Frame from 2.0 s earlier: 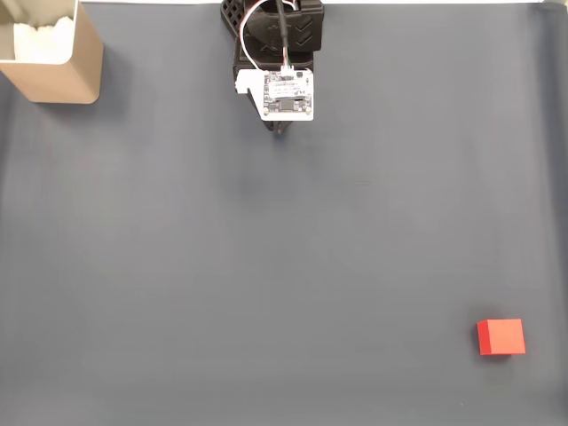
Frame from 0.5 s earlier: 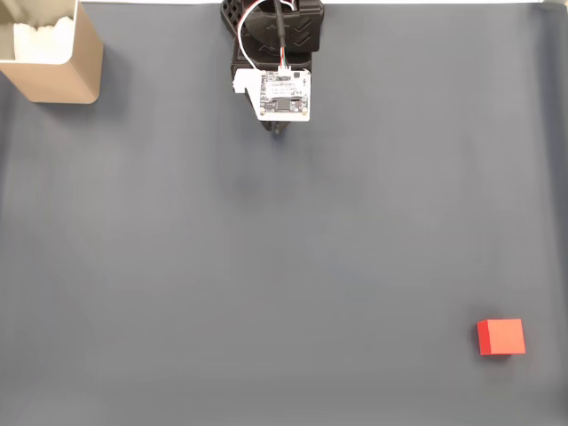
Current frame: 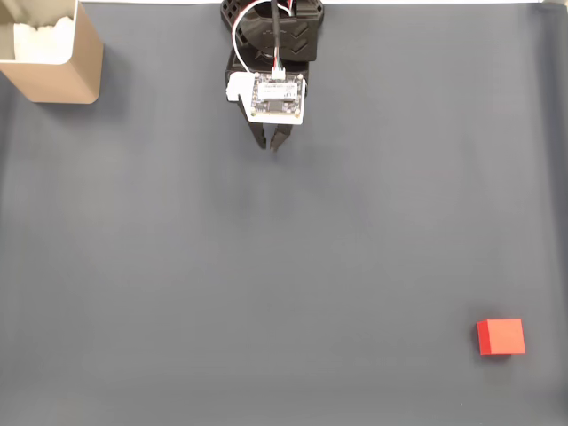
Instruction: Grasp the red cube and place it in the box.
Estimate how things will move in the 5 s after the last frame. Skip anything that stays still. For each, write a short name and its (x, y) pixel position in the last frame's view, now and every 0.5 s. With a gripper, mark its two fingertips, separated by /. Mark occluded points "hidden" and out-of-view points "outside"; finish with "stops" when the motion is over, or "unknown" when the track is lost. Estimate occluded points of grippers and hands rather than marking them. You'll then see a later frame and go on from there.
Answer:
red cube: (501, 337) (501, 337) (501, 337) (501, 337) (501, 337) (501, 337) (501, 337) (501, 337) (501, 337) (507, 334) (512, 332)
black robot gripper: (264, 148)/(273, 150) (281, 172)/(292, 173) (344, 201)/(355, 199) (407, 230)/(419, 225) (430, 267)/(457, 253) (452, 305)/(495, 281) (467, 332)/(522, 303) (471, 347)/(527, 317) (471, 353)/(527, 322) (486, 348)/(536, 319) (493, 345)/(536, 317)

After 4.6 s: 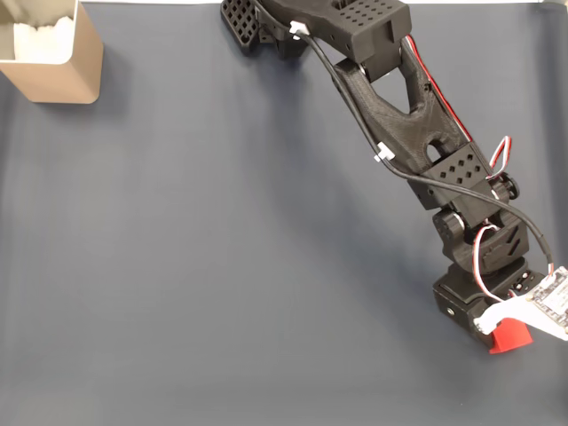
red cube: (509, 334) (512, 331) (516, 329) (520, 327) (476, 314) (431, 301) (371, 278) (244, 217) (117, 155) (42, 92) (16, 41)
black robot gripper: (490, 347)/(538, 318) (494, 344)/(536, 317) (498, 342)/(534, 317) (502, 339)/(532, 316) (455, 325)/(490, 302) (407, 310)/(449, 289) (345, 285)/(390, 269) (226, 216)/(265, 223) (107, 146)/(141, 177) (40, 78)/(61, 122) (21, 27)/(29, 71)

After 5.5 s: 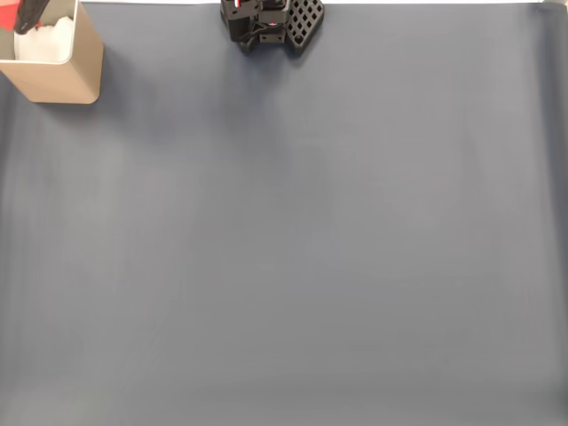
red cube: (14, 10) (30, 3) (30, 5) (30, 8) (32, 14) (47, 48) stops
black robot gripper: (21, 0)/(20, 34) (35, 0)/(34, 24) (36, 0)/(35, 28) (37, 0)/(35, 33) (36, 0)/(34, 37) (36, 0)/(36, 63) (36, 0)/(35, 64) (35, 3)/(35, 21) (40, 60)/(42, 69) (141, 157)/(149, 165) (202, 171)/(212, 177)

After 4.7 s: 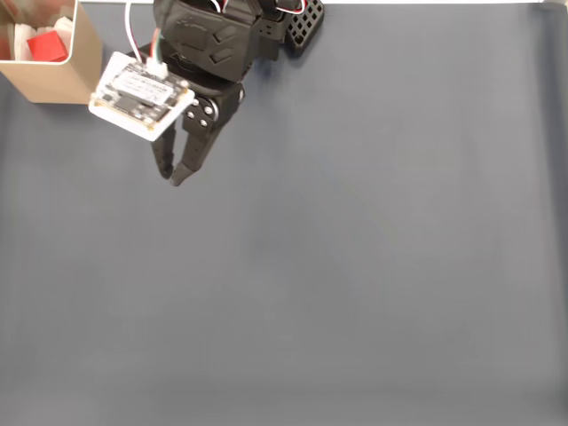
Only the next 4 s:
black robot gripper: (166, 178)/(175, 185) (221, 168)/(230, 173) (275, 159)/(286, 161) (277, 154)/(286, 156) (275, 144)/(284, 147) (273, 137)/(281, 140) (269, 131)/(277, 134) stops

